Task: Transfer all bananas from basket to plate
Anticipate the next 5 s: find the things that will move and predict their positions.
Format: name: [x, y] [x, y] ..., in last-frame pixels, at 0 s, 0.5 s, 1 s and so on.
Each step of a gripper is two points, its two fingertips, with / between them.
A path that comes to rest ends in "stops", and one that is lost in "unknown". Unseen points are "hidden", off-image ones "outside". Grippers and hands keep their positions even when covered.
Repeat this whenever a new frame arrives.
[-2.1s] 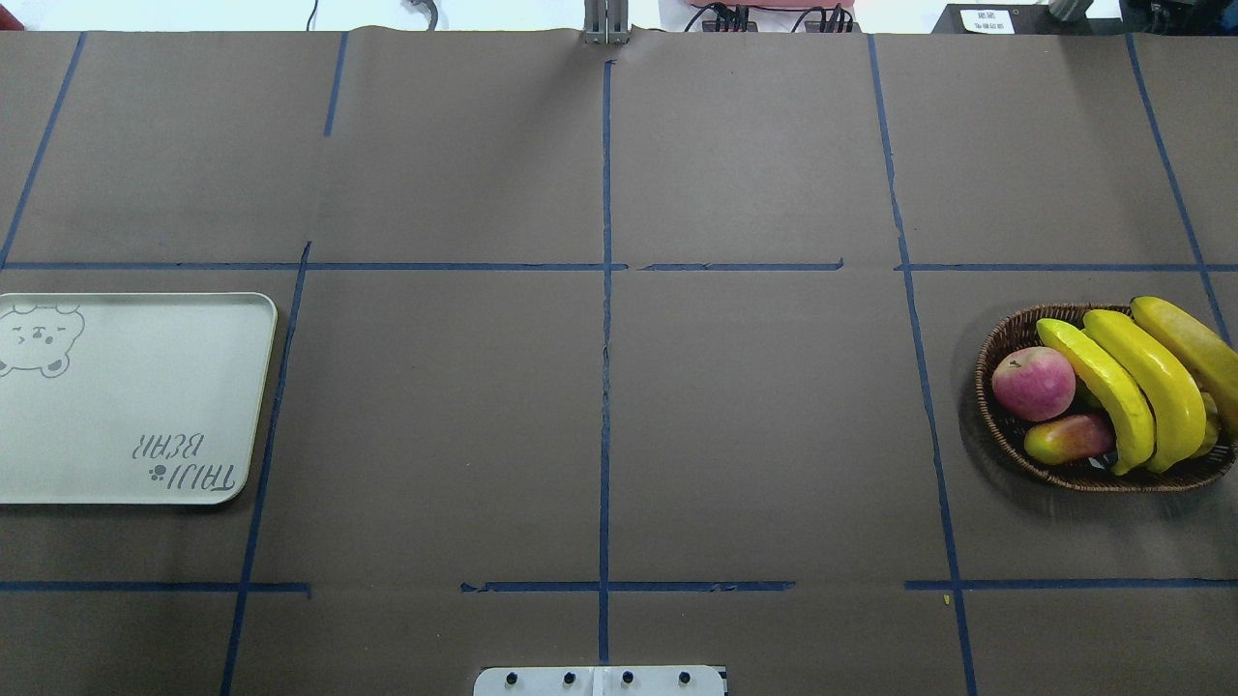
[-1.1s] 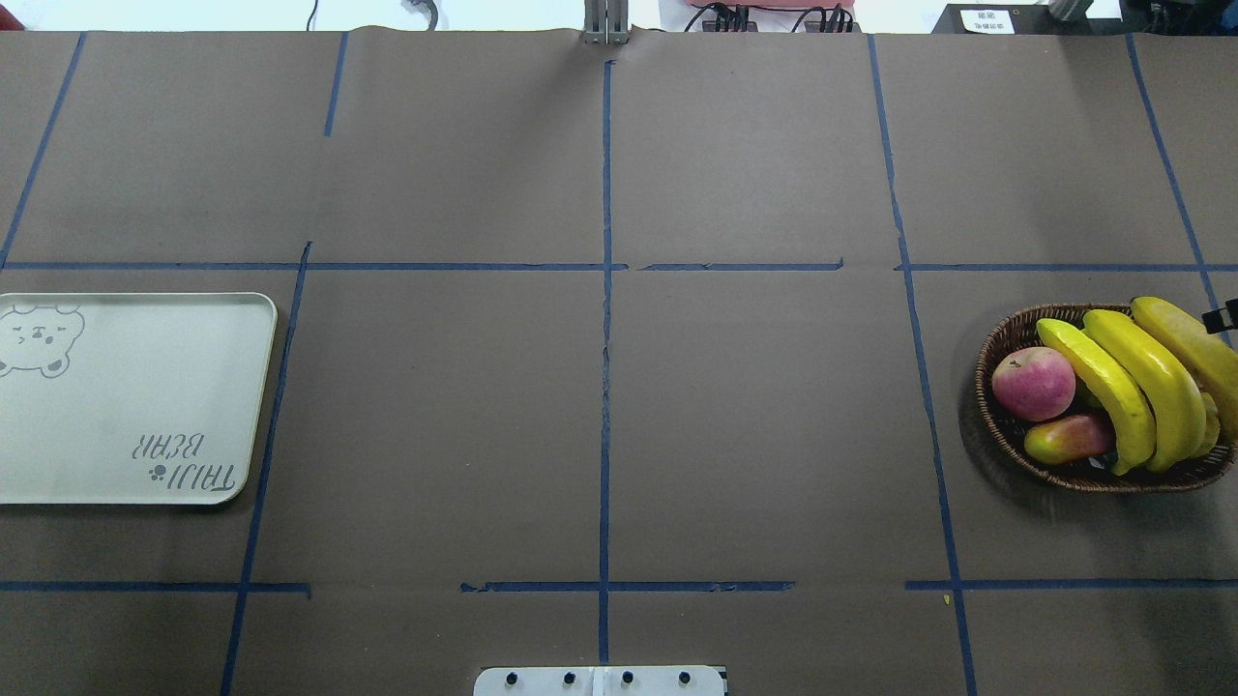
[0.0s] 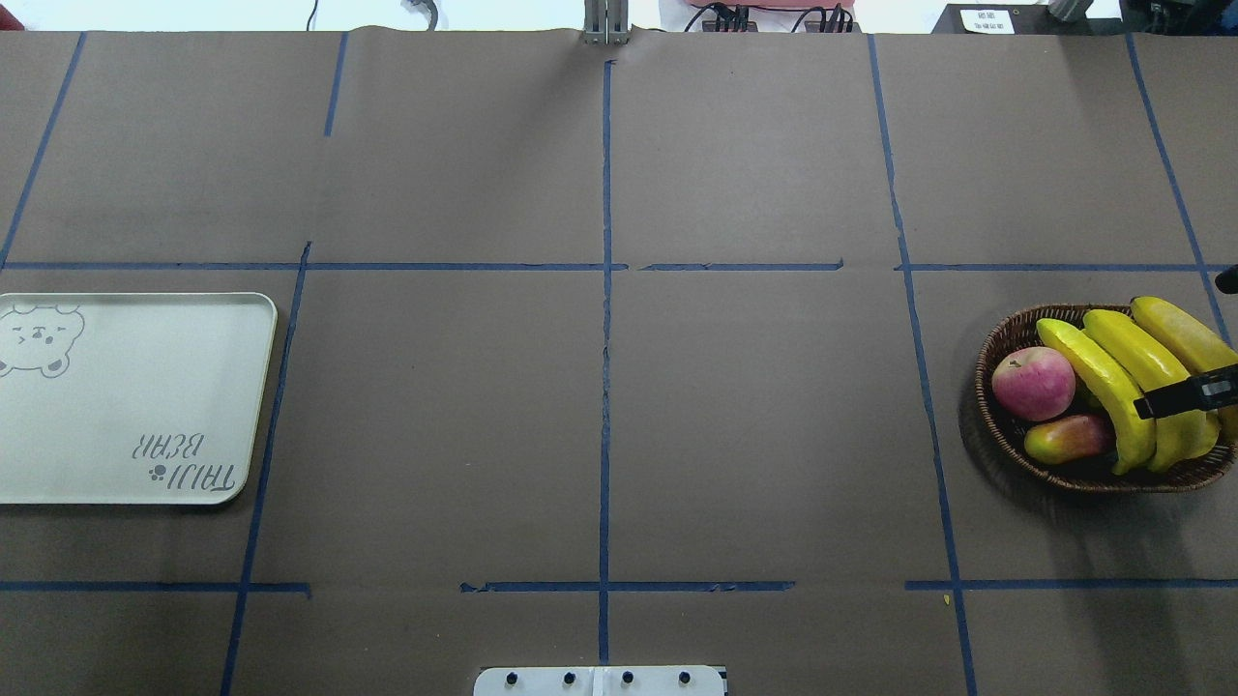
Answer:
bright yellow banana: [1155, 383] [1154, 383] [1150, 379] [1126, 327] [1102, 275] [992, 256] [863, 244] [692, 253] [564, 264] [532, 277] [499, 289]
robot's left gripper: outside outside outside outside outside outside outside/[36, 173] [192, 209]/[254, 183] [346, 211]/[406, 168] [429, 232]/[489, 180] [457, 270]/[517, 218]
robot's right gripper: [1140, 409]/[1205, 393] [1141, 413]/[1185, 402] [1154, 404]/[1181, 398] [1166, 360]/[1193, 355] [1096, 297]/[1120, 292] [968, 280]/[991, 276] [785, 270]/[811, 269] [626, 285]/[656, 288] [527, 291]/[558, 295] [483, 309]/[514, 312] [471, 318]/[503, 321]

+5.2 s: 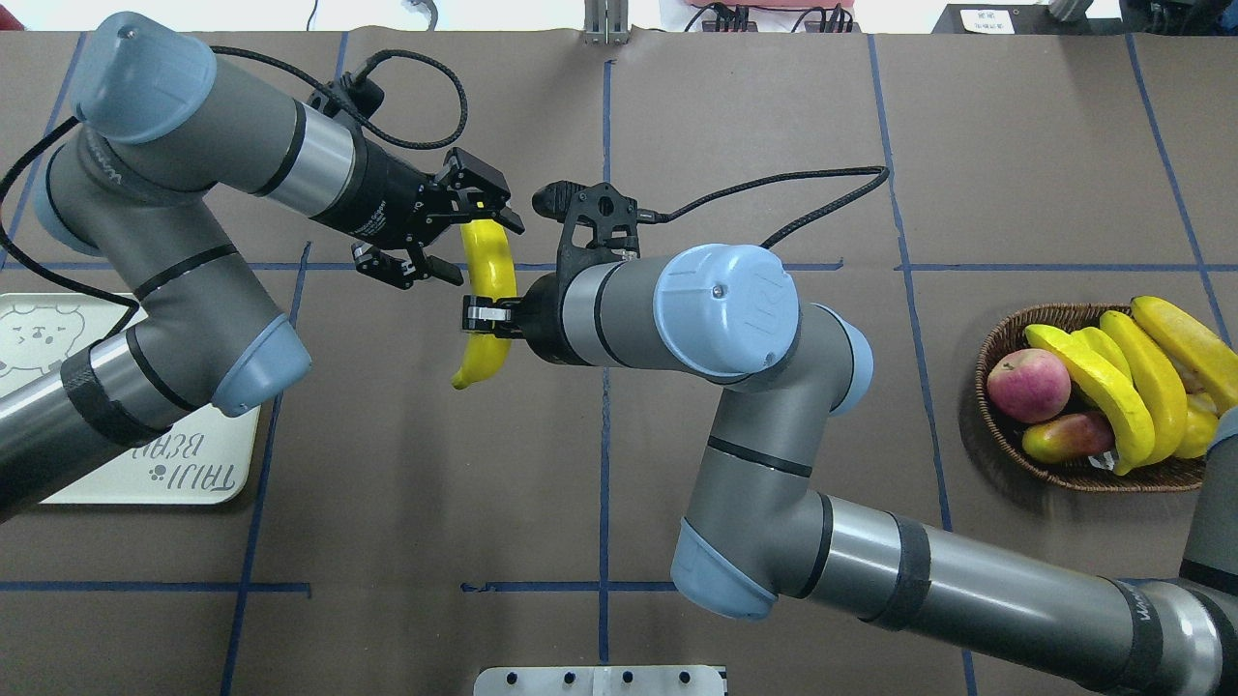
bright yellow banana: [487, 294] [486, 296] [481, 296] [470, 294] [390, 288] [237, 302] [96, 337] [26, 363] [13, 372] stops
robot's left gripper: [461, 276]/[521, 225] [484, 271]/[512, 248] [486, 272]/[509, 252] [479, 270]/[502, 251] [407, 262]/[429, 243] [248, 268]/[271, 252] [88, 300]/[115, 288] [16, 336]/[44, 324] outside/[18, 330] outside outside/[4, 242]
robot's right gripper: [469, 321]/[501, 323] [467, 322]/[499, 324] [458, 318]/[502, 322] [443, 312]/[526, 320] [514, 310]/[591, 320] [602, 318]/[682, 323] [700, 315]/[781, 309] [776, 307]/[855, 297] [783, 301]/[862, 291] [832, 292]/[912, 282] [1031, 302]/[1107, 276]

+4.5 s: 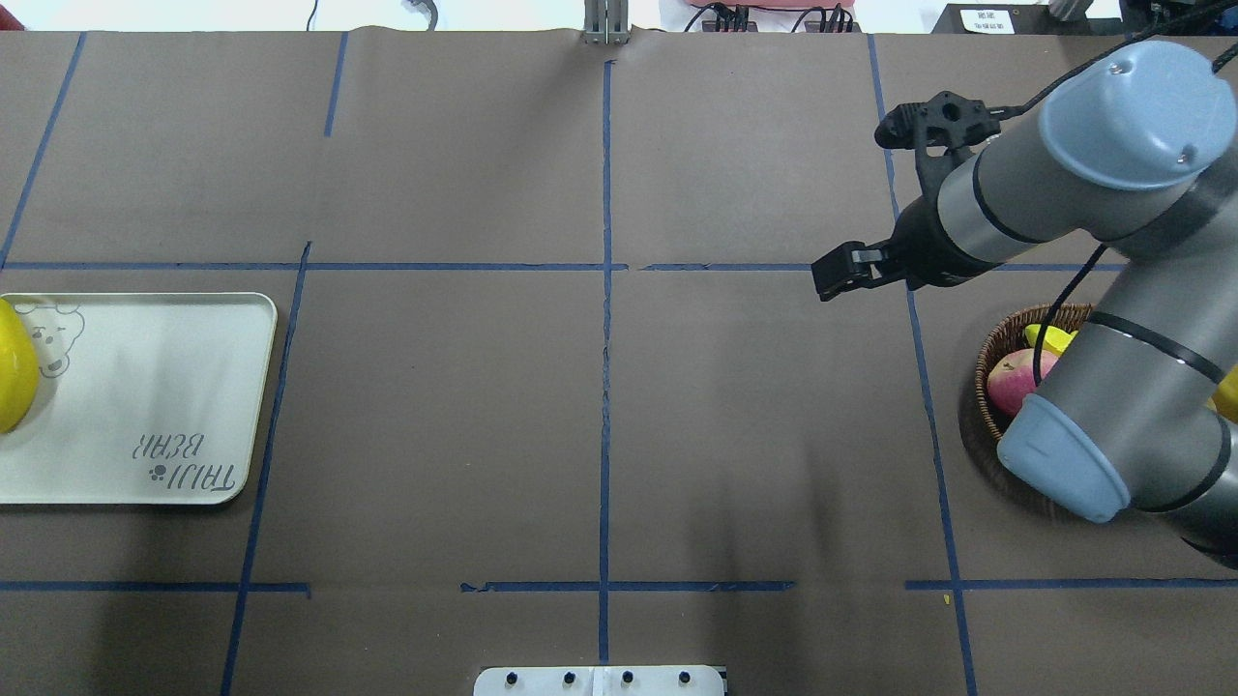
darker yellow banana: [1195, 356] [1195, 356] [1195, 356] [1195, 356] [1195, 356] [1195, 356] [1194, 352] [1189, 345] [1198, 318] [1156, 278] [1075, 236]
robot's left gripper: outside outside/[4, 242] outside/[6, 239] outside/[5, 240] outside/[5, 240] outside/[5, 241] outside/[4, 243] outside/[3, 243] outside/[5, 244] outside/[9, 243] outside/[15, 241]
robot's right gripper: [828, 292]/[907, 282] [1023, 301]/[1099, 275] [1220, 344]/outside [1231, 371]/outside [1212, 412]/outside [1226, 426]/outside [1224, 425]/outside [1224, 416]/outside outside [1232, 304]/outside [1109, 270]/[1138, 253]

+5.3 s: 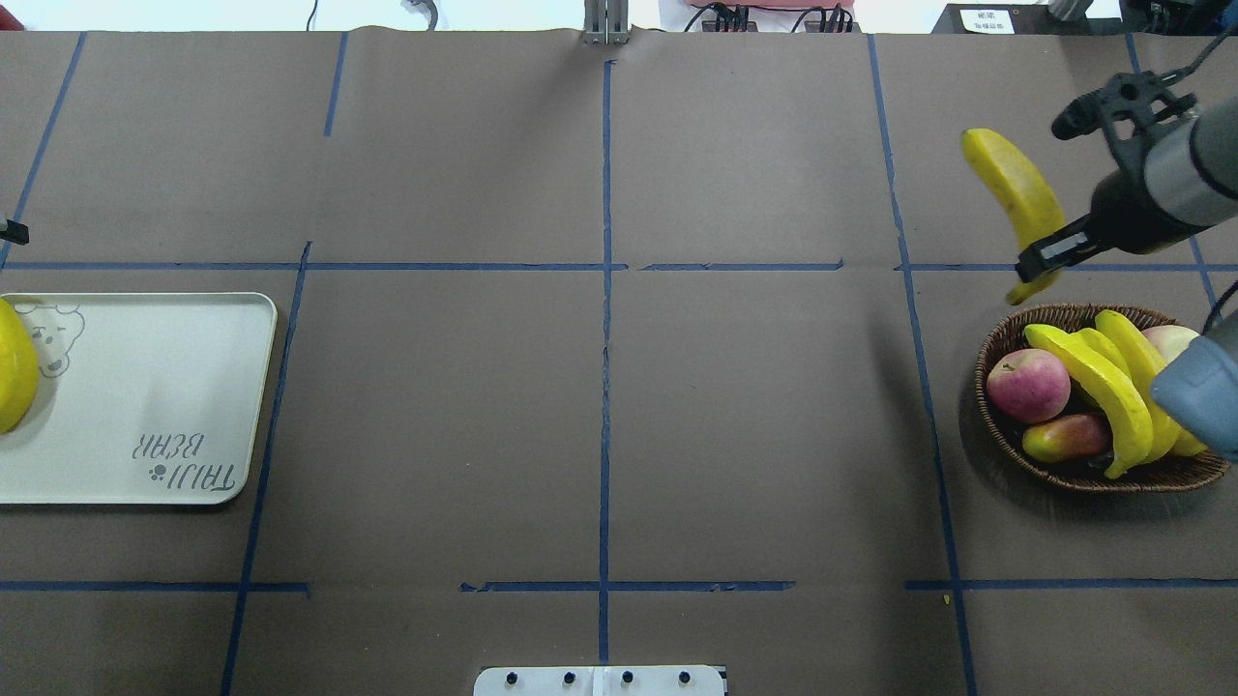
darker yellow banana: [1023, 209] [809, 229] [659, 222] [586, 226] [513, 229] [473, 232] [468, 234] [464, 236] [461, 241] [422, 252] [305, 278]
robot's left gripper: outside/[28, 235] [29, 242]/[86, 212] [163, 228]/[214, 192] [300, 218]/[348, 176] [406, 213]/[455, 162] [459, 232]/[511, 184] [481, 235]/[520, 200] [492, 230]/[512, 212] [493, 229]/[510, 213] [476, 231]/[494, 215] [375, 225]/[391, 208]
robot's right gripper: [987, 278]/[1017, 267] [789, 295]/[819, 291] [628, 286]/[658, 287] [523, 288]/[554, 292] [461, 294]/[495, 299] [435, 299]/[470, 304] [430, 300]/[465, 304] [429, 299]/[464, 303] [421, 296]/[480, 304] [440, 273]/[523, 286] [583, 250]/[656, 266]

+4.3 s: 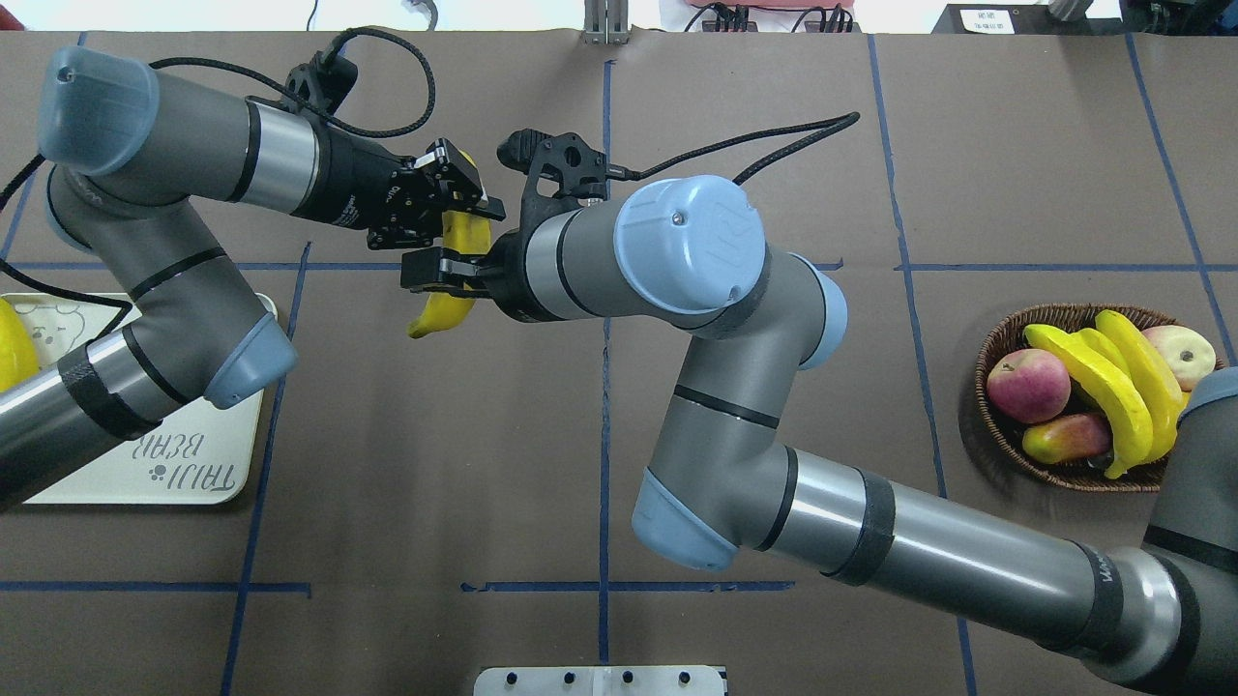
darker yellow banana: [458, 244] [341, 270] [224, 296] [132, 323] [67, 352] [69, 359] stops
robot's left gripper: [486, 230]/[503, 214] [417, 227]/[434, 211] [268, 237]/[284, 221] [137, 301]/[155, 286] [75, 329]/[95, 316] [8, 321]/[53, 290] [16, 261]/[67, 219] [111, 229]/[164, 197] [143, 237]/[197, 208] stops
robot's right gripper: [420, 282]/[505, 294] [531, 257]/[607, 273] [685, 241]/[756, 251] [792, 255]/[866, 250] [807, 259]/[881, 252] [810, 256]/[883, 249] [900, 264]/[971, 246] [1056, 315]/[1128, 285] [1099, 354]/[1168, 329] [1089, 392]/[1147, 369] [1083, 409]/[1134, 388]

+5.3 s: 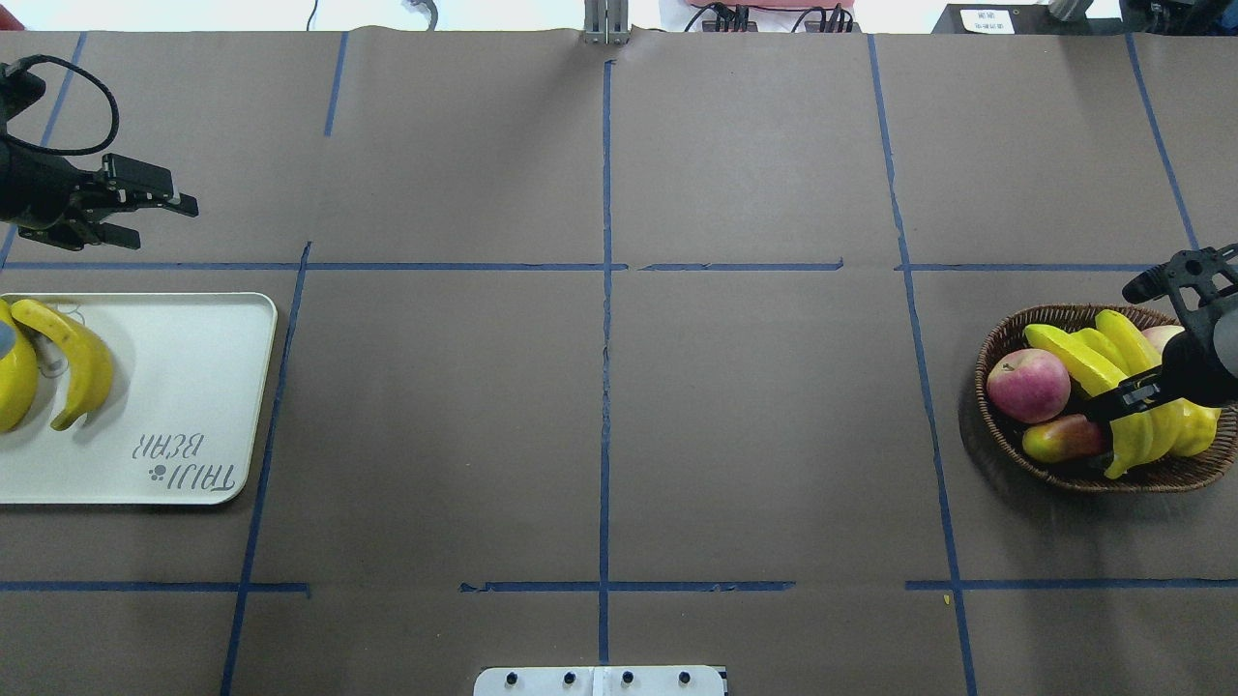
slim yellow banana: [1105, 392] [1105, 392] [1104, 391] [1103, 385] [1067, 344] [955, 280] [806, 272] [658, 263] [575, 267] [548, 277] [540, 284]
robot's left gripper: [142, 240]/[196, 211] [143, 239]/[197, 210] [143, 239]/[197, 210] [143, 239]/[197, 210] [159, 248]/[213, 220] [206, 243]/[259, 213] [331, 247]/[381, 210] [440, 246]/[489, 194] [505, 261]/[556, 204] [537, 276]/[586, 222] [554, 266]/[576, 242]
robot's right gripper: [1086, 413]/[1137, 392] [1087, 416]/[1133, 396] [1087, 417]/[1125, 401] [1092, 409]/[1117, 398] [1076, 366]/[1100, 356] [929, 293]/[955, 290] [740, 281]/[767, 281] [622, 276]/[650, 280] [551, 286]/[578, 290] [525, 290]/[553, 294] [520, 291]/[548, 295]

